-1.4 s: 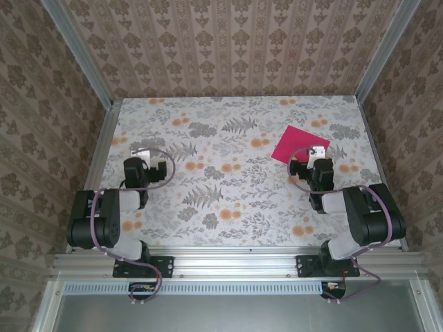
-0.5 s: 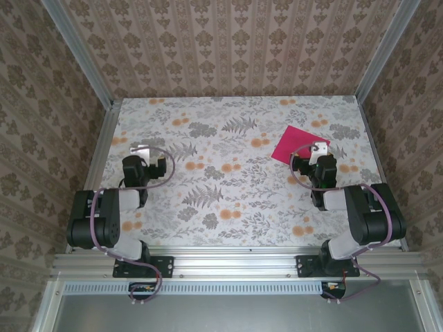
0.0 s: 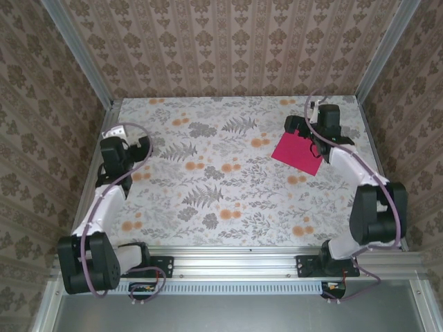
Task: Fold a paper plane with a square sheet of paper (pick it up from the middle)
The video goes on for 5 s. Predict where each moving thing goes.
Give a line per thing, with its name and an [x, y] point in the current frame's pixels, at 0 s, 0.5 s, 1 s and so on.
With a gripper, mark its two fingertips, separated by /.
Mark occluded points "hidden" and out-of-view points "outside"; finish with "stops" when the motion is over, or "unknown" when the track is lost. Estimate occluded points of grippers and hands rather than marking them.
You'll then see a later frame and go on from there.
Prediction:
red square paper sheet: [301, 149] [290, 160] [278, 171] [267, 181] [267, 181] [265, 182] stops
robot's left gripper: [119, 146]/[143, 139] [131, 159]/[151, 148] [159, 171]/[180, 165] [169, 177]/[190, 173] [189, 184]/[211, 185] [182, 172]/[205, 172] [169, 175]/[191, 169] [192, 176]/[213, 172] [197, 176]/[218, 174] stops
robot's right gripper: [290, 121]/[312, 126] [274, 147]/[292, 153] [269, 155]/[285, 159] [244, 199]/[259, 195] [261, 178]/[277, 178] [259, 193]/[275, 193] [258, 180]/[278, 177] [250, 184]/[272, 180] [250, 186]/[272, 182] [250, 186]/[270, 183] [252, 182]/[273, 180]

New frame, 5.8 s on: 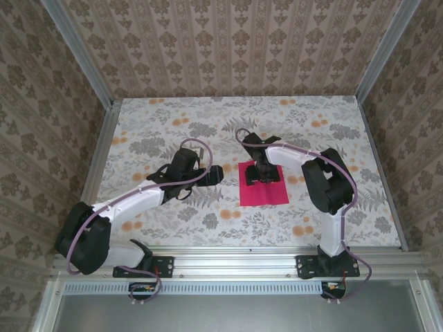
red square paper sheet: [262, 183] [258, 176] [237, 174] [243, 179] [249, 183] [253, 185] stops
robot's left gripper: [198, 174]/[219, 172] [196, 175]/[218, 173] [195, 174]/[217, 172] [202, 172]/[224, 172] [208, 175]/[228, 175] [212, 175]/[229, 175] [213, 176]/[229, 176] [214, 176]/[229, 176] [215, 176]/[229, 176] [219, 175]/[231, 175] [230, 176]/[232, 176]
robot's right gripper: [253, 184]/[270, 182] [253, 175]/[264, 175] [238, 171]/[246, 175] [248, 178]/[262, 185] [255, 183]/[268, 188] stops

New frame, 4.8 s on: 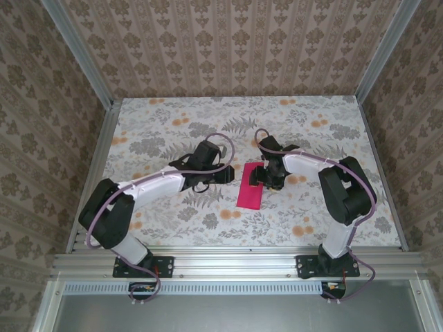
robot's left gripper: [224, 174]/[232, 175] [236, 175]/[237, 175] [246, 179]/[246, 179] [244, 184]/[245, 184] stops
robot's right gripper: [253, 185]/[268, 188] [254, 185]/[268, 188] [254, 185]/[268, 188] [254, 185]/[268, 188] [254, 183]/[269, 186] [252, 179]/[255, 180] [256, 186]/[258, 187] [254, 184]/[257, 185] [255, 194]/[258, 196] [254, 196]/[257, 198] [254, 199]/[258, 201]

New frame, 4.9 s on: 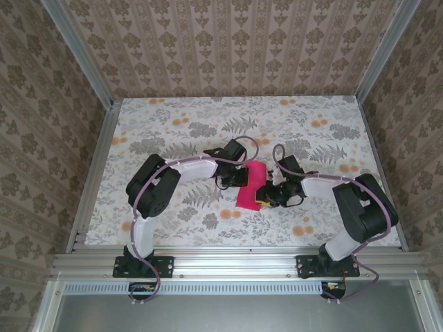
robot's right gripper: [255, 200]/[258, 202] [254, 206]/[257, 208] [255, 209]/[258, 210] [256, 192]/[259, 193] [256, 188]/[259, 190] [259, 179]/[261, 181] [259, 174]/[261, 176] [260, 175]/[263, 177] [261, 167]/[264, 169] stops

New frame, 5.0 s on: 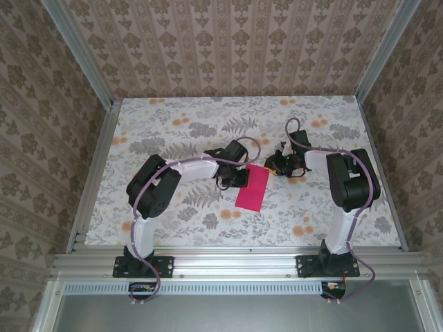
robot's right gripper: [264, 167]/[266, 169] [265, 167]/[268, 169] [267, 165]/[269, 167] [263, 179]/[266, 182] [257, 197]/[260, 199] [259, 197]/[262, 199] [258, 207]/[261, 209] [253, 210]/[257, 212] [261, 172]/[264, 175] [259, 168]/[262, 171] [261, 166]/[264, 169]

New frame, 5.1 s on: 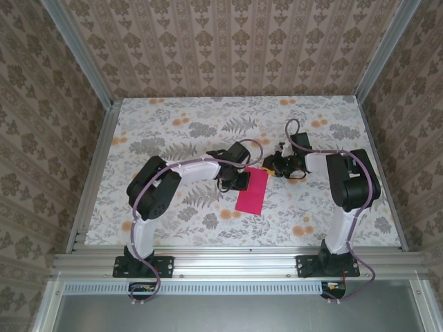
robot's left gripper: [244, 188]/[244, 188] [242, 183]/[245, 183] [227, 180]/[235, 179] [228, 184]/[237, 183] [228, 186]/[238, 185] [231, 190]/[240, 188] [232, 194]/[242, 191] [235, 199]/[243, 197] [237, 199]/[244, 197] [239, 197]/[246, 195] [242, 190]/[248, 188]
robot's right gripper: [261, 167]/[264, 169] [269, 167]/[277, 171] [262, 185]/[272, 188] [253, 193]/[263, 197] [254, 193]/[263, 196] [255, 191]/[264, 195] stops

